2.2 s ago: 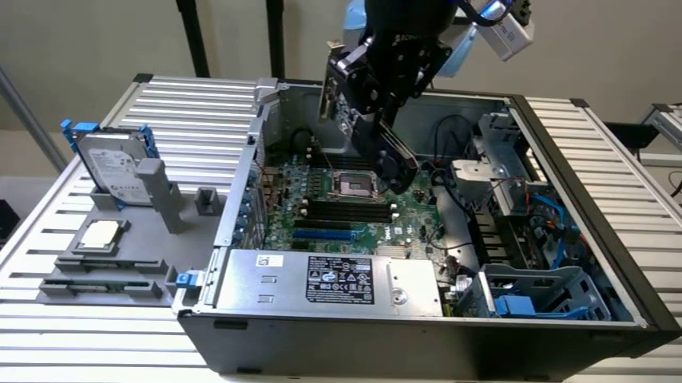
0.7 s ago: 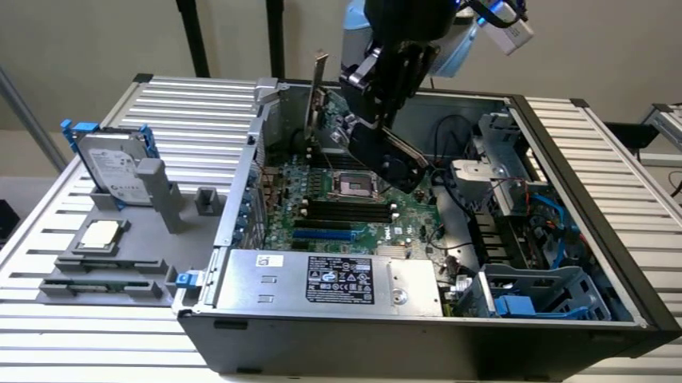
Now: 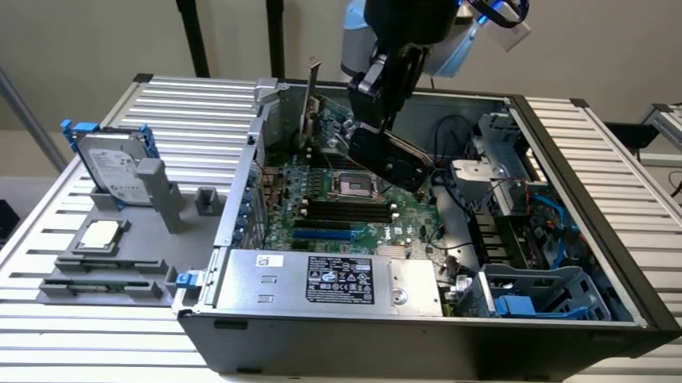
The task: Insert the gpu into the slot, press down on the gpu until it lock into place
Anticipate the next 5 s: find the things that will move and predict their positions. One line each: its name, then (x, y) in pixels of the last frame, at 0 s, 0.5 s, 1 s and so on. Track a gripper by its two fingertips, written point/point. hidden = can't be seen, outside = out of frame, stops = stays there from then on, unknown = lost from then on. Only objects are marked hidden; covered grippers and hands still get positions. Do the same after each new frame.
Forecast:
graphics card with black cooler: (368, 144) (368, 146) (368, 149) (369, 151) (369, 153) (370, 155) (370, 155) (366, 157) (359, 160) (347, 165) (341, 169)
gripper: (379, 131)/(372, 138) (379, 134)/(374, 141) (379, 137)/(375, 145) (379, 139)/(377, 148) (380, 141)/(379, 149) (382, 142)/(381, 150) (381, 141)/(380, 150) (379, 141)/(379, 150) (371, 146)/(371, 155) (360, 151)/(360, 160) (352, 155)/(351, 164)

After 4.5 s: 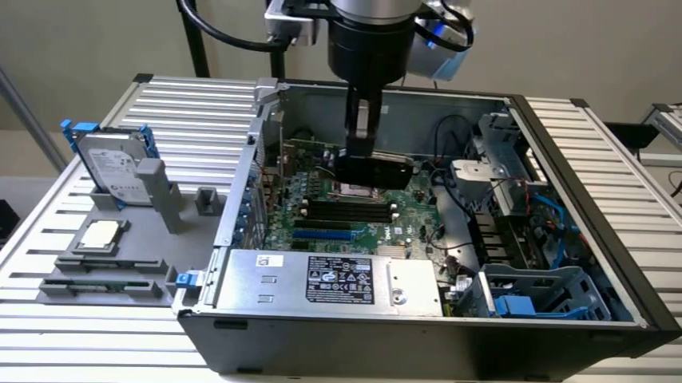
graphics card with black cooler: (347, 165) (341, 169) (336, 174) (333, 181) (331, 187) (330, 191) (330, 196) (329, 200) (328, 204) stops
gripper: (360, 151)/(360, 160) (352, 155)/(351, 164) (346, 159)/(346, 169) (345, 166)/(345, 175) (344, 173)/(344, 182) (344, 179)/(343, 188) (343, 184)/(343, 193) (342, 188)/(341, 198) stops

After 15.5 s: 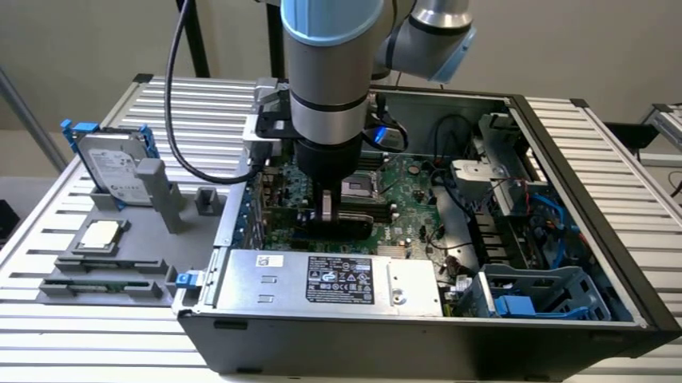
gripper: (333, 212)/(333, 221) (332, 206)/(333, 223) (333, 196)/(333, 213) (333, 187)/(333, 204) (333, 190)/(333, 197) (331, 193)/(331, 193) (328, 195)/(329, 195) (327, 197)/(327, 198) (326, 199)/(326, 200) (326, 206)/(326, 206) (326, 207)/(326, 207)

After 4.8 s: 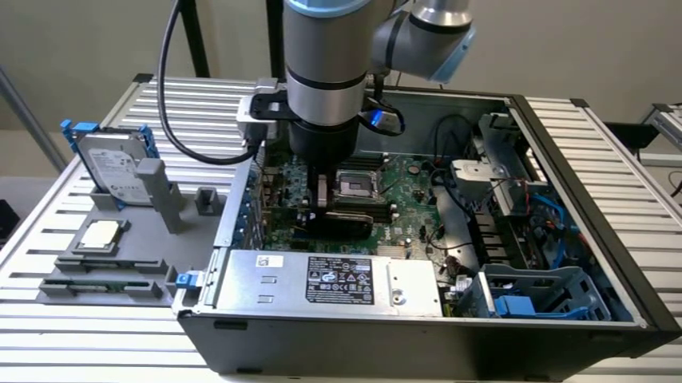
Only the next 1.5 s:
gripper: (326, 207)/(326, 207) (325, 206)/(325, 206) (325, 197)/(325, 198) (325, 187)/(325, 187)

